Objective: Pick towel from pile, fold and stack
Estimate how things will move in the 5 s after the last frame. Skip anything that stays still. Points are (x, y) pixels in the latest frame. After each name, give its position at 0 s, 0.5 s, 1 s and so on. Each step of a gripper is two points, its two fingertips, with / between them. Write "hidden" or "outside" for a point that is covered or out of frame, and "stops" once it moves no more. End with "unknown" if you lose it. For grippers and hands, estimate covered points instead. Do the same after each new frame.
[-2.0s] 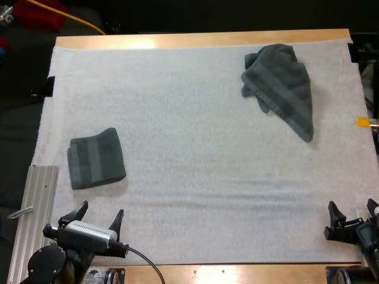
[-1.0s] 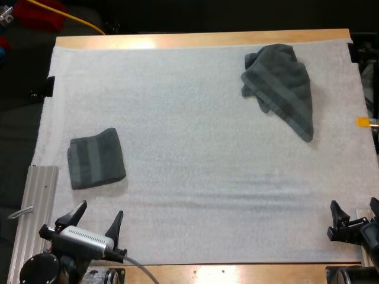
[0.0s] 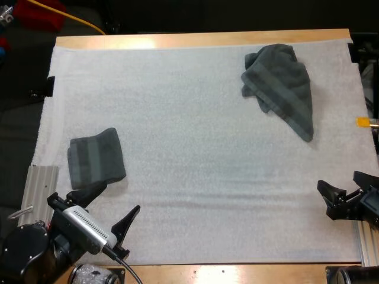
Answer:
robot's left gripper: (107, 189)/(136, 209) (119, 179)/(146, 203) (122, 177)/(149, 201) stops
robot's right gripper: (321, 186)/(356, 169) (314, 177)/(347, 163) (311, 152)/(343, 147) (304, 135)/(332, 142) (297, 129)/(321, 142) (296, 125)/(318, 140) (299, 124)/(319, 140) (302, 122)/(315, 133) (306, 127)/(309, 129) (317, 107)/(319, 108) (300, 88)/(302, 88)

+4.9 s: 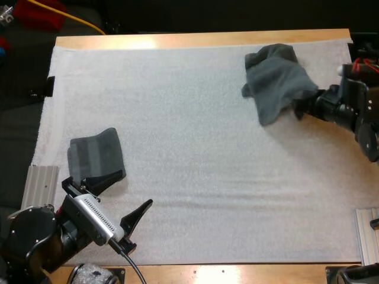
dark gray striped towel: (279, 87) (254, 115) (232, 136) (212, 149) (210, 155) (214, 159) (223, 163) (225, 162) stops
robot's left gripper: (123, 178)/(149, 202) (123, 178)/(149, 202) (123, 178)/(149, 202) (123, 180)/(149, 204) (123, 182)/(149, 206) (125, 184)/(151, 206) (140, 182)/(162, 204) (152, 179)/(172, 200) stops
robot's right gripper: (306, 90)/(308, 89) (268, 90)/(270, 89) (216, 107)/(218, 106) (206, 116)/(208, 114) (227, 137)/(228, 136) (266, 167)/(267, 166) (279, 176)/(280, 175) (272, 167)/(275, 163) (269, 156)/(290, 135) (262, 158)/(286, 140) (279, 158)/(305, 151)

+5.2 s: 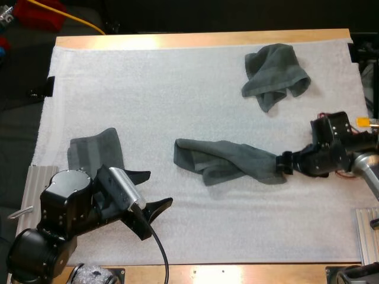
dark gray striped towel: (227, 162) (227, 162) (227, 162) (248, 148) (268, 134) (288, 120) (260, 143) (235, 161) (225, 166) (218, 172) (218, 172)
robot's right gripper: (280, 170)/(304, 165) (271, 175)/(293, 172) (271, 177)/(285, 176) (277, 171)/(279, 171) (291, 115)/(293, 114) (287, 92)/(289, 91) (237, 139)/(238, 137) (197, 161)/(198, 159) (177, 173)/(181, 168) (176, 184)/(192, 163) (204, 167)/(223, 147)

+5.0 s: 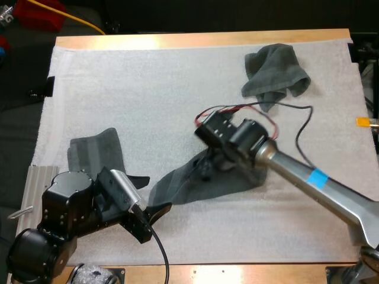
dark gray striped towel: (218, 172) (218, 172) (218, 172) (218, 172) (218, 171) (219, 171) (219, 171) (219, 171) (219, 171) (219, 171) (215, 155)
robot's left gripper: (151, 184)/(171, 204) (142, 189)/(164, 207) (137, 197)/(160, 212) (137, 198)/(160, 213) (137, 198)/(160, 213) (137, 198)/(160, 213) (143, 189)/(165, 205) (151, 192)/(168, 216) (160, 190)/(176, 212) (162, 194)/(167, 201) (170, 165)/(170, 165)
robot's right gripper: (204, 167)/(223, 147) (218, 150)/(238, 133) (223, 153)/(241, 138) (221, 159)/(238, 145) (220, 157)/(232, 147) (226, 154)/(228, 153) (234, 153)/(235, 153) (234, 153)/(235, 153) (234, 153)/(235, 153) (235, 154)/(235, 153) (249, 131)/(250, 130)

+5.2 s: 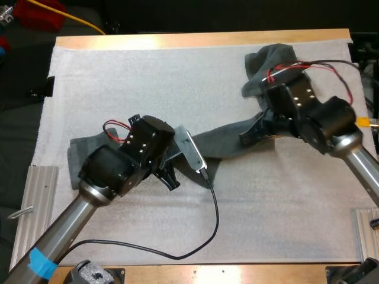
dark gray striped towel: (213, 148) (216, 179) (225, 207) (230, 209) (226, 192) (224, 183) (221, 175) (220, 168) stops
robot's left gripper: (173, 142)/(173, 142) (168, 165)/(168, 166) (179, 202)/(179, 203) (188, 189)/(188, 189) (190, 160)/(190, 161) (184, 149)/(184, 150) (183, 131)/(183, 131) (184, 121)/(184, 121) (176, 110)/(183, 115) (159, 103)/(182, 116) (148, 112)/(174, 123)
robot's right gripper: (264, 114)/(264, 113) (259, 155)/(260, 154) (261, 196)/(261, 195) (273, 190)/(274, 189) (264, 157)/(265, 157) (257, 137)/(258, 137) (254, 122)/(254, 122) (259, 111)/(260, 111) (261, 105)/(262, 104) (249, 110)/(275, 98) (261, 123)/(290, 109)

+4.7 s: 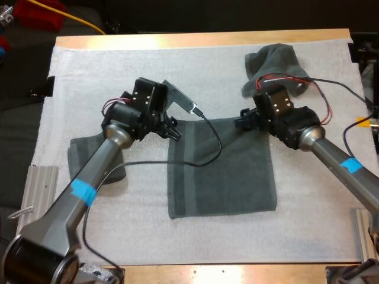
robot's left gripper: (154, 104)/(178, 117) (144, 120)/(171, 130) (131, 151)/(159, 161) (126, 187)/(153, 197) (134, 204)/(157, 216) (138, 210)/(160, 221) (140, 211)/(162, 223) (143, 213)/(163, 225) stops
robot's right gripper: (252, 115)/(281, 102) (267, 132)/(297, 116) (279, 154)/(312, 138) (291, 179)/(324, 163) (291, 205)/(322, 191) (275, 207)/(302, 197) (264, 207)/(289, 199) (256, 206)/(280, 199) (256, 205)/(275, 200) (258, 206)/(277, 202) (268, 206)/(284, 204)

